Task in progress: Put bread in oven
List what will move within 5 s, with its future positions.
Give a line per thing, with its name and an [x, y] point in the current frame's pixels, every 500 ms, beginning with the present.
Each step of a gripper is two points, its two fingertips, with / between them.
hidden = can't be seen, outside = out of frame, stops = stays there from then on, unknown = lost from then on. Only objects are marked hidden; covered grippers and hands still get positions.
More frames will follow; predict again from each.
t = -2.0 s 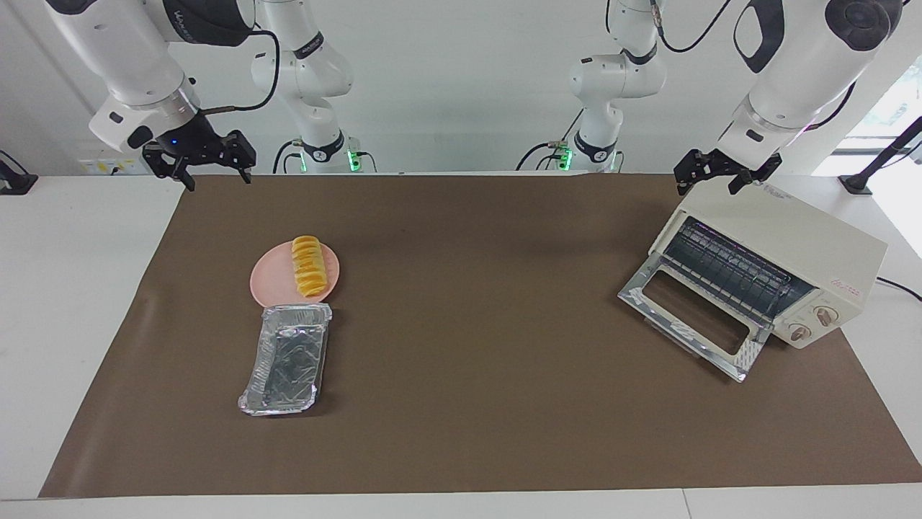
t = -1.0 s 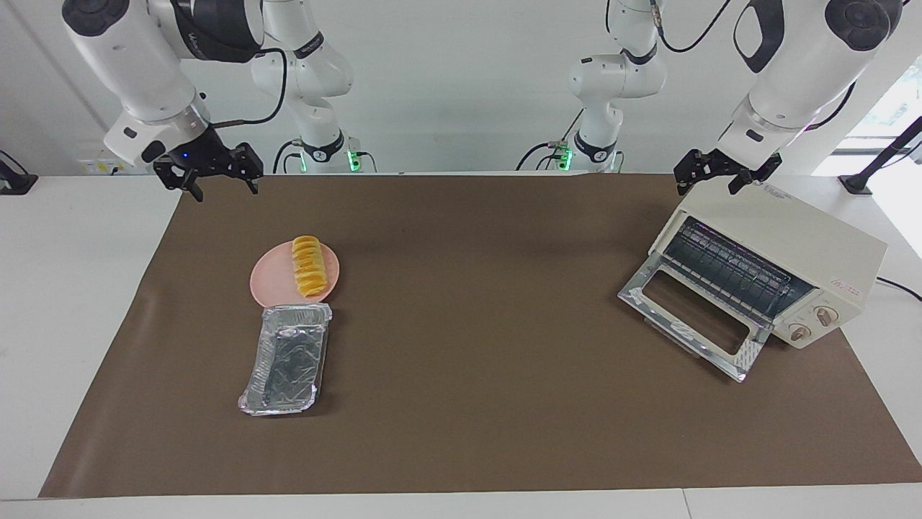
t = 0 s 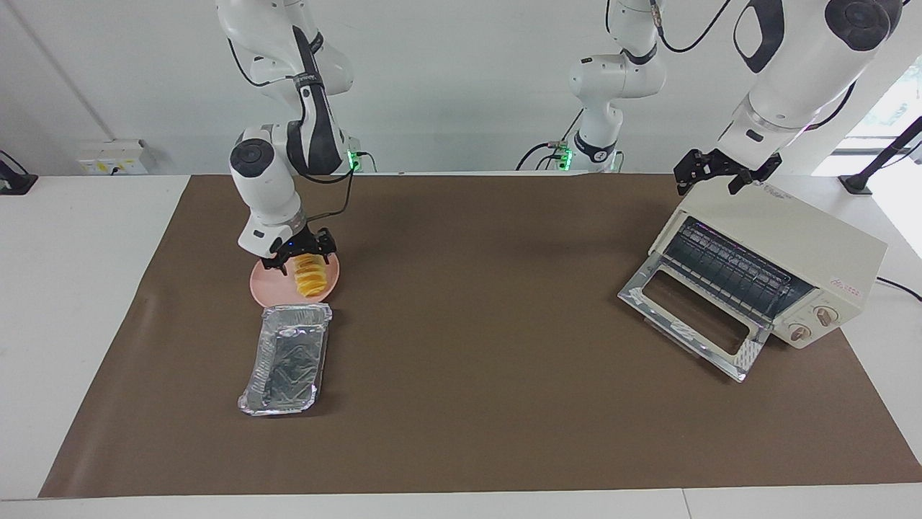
yellow ridged bread loaf: [308, 267] [308, 267] [308, 267] [300, 256] [288, 281] [286, 327] [296, 362] stops
robot's right gripper: [286, 272]/[325, 262] [290, 278]/[327, 268] [305, 277]/[314, 275] [297, 267]/[301, 266] [276, 282]/[281, 281] [279, 339]/[284, 338] [290, 374]/[295, 373] [266, 369]/[297, 364] [221, 361]/[270, 353] [233, 372]/[271, 366] [256, 370]/[258, 370]

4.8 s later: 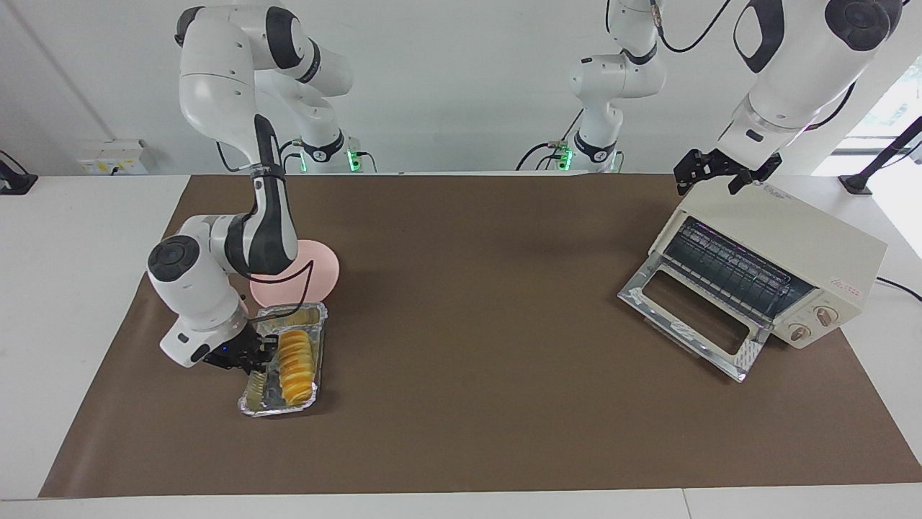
yellow ridged bread loaf: [295, 366] [298, 364] [354, 313] [476, 276] [519, 270] stops
aluminium foil tray: [285, 359] [286, 357] [348, 304] [474, 266] [518, 262] stops
robot's left gripper: [684, 191]/[732, 190] [684, 191]/[732, 190] [684, 191]/[732, 190] [684, 191]/[732, 190] [684, 191]/[732, 190] [684, 191]/[732, 190] [684, 192]/[732, 190] [685, 189]/[733, 187] [642, 229]/[686, 222] [536, 304]/[575, 296] [495, 319]/[532, 310]
robot's right gripper: [248, 371]/[263, 369] [257, 368]/[258, 368] [305, 319]/[306, 319] [451, 267]/[452, 267] [492, 272]/[493, 272] [496, 276]/[496, 276] [470, 271]/[500, 271] [342, 275]/[388, 270] [244, 263]/[292, 253] [213, 191]/[265, 183] [202, 184]/[255, 177]

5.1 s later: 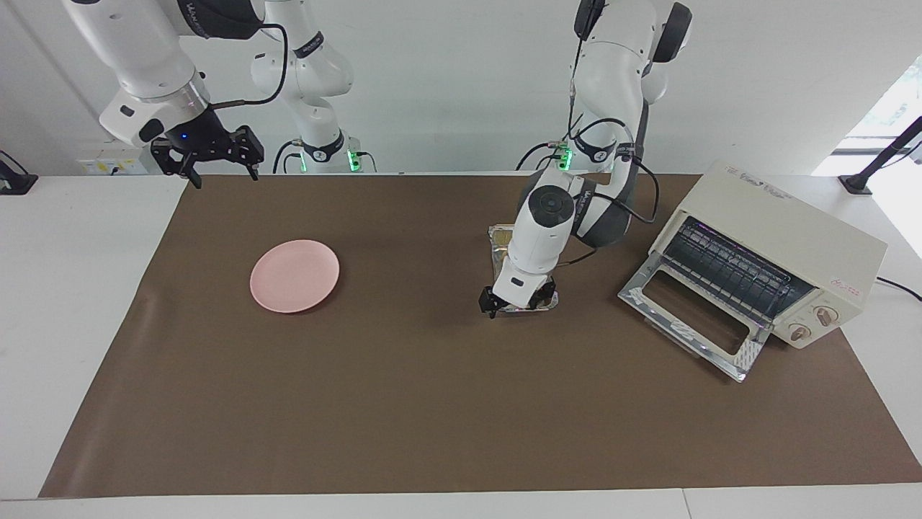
yellow ridged bread loaf: [523, 275] [523, 275] [523, 275] [523, 275] [523, 275] [523, 275] [547, 281] [632, 292] [692, 291] [709, 282] [726, 272]
aluminium foil tray: [520, 268] [520, 268] [520, 268] [520, 268] [520, 268] [520, 269] [543, 273] [626, 285] [685, 288] [704, 282] [722, 276]
robot's left gripper: [493, 317]/[530, 309] [488, 312]/[526, 304] [488, 264]/[527, 257] [484, 273]/[522, 267] [474, 275]/[511, 270] [485, 276]/[501, 274] [500, 274]/[501, 274] [604, 292]/[604, 292] [696, 296]/[697, 295] [722, 278]/[722, 277] [729, 279]/[730, 279]

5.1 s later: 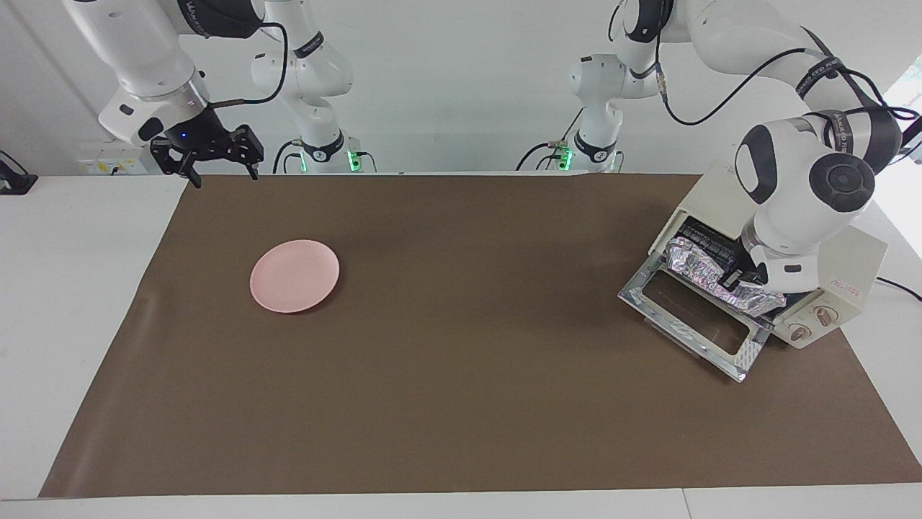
robot's left gripper: [730, 279]/[731, 278] [740, 276]/[740, 275] [733, 275]/[734, 275] [717, 285]/[717, 285] [716, 278]/[716, 278] [723, 278]/[724, 278] [726, 277]/[727, 276] [727, 286]/[754, 264] [723, 276]/[760, 253] [741, 217]/[786, 205] [729, 203]/[774, 194]

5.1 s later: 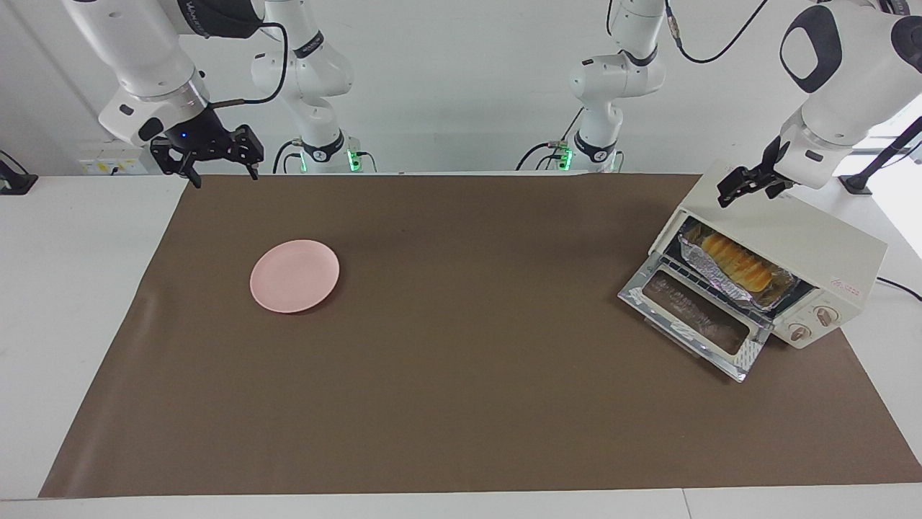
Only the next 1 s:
robot's left gripper: [726, 203]/[771, 194] [719, 195]/[764, 187] [720, 183]/[766, 175]

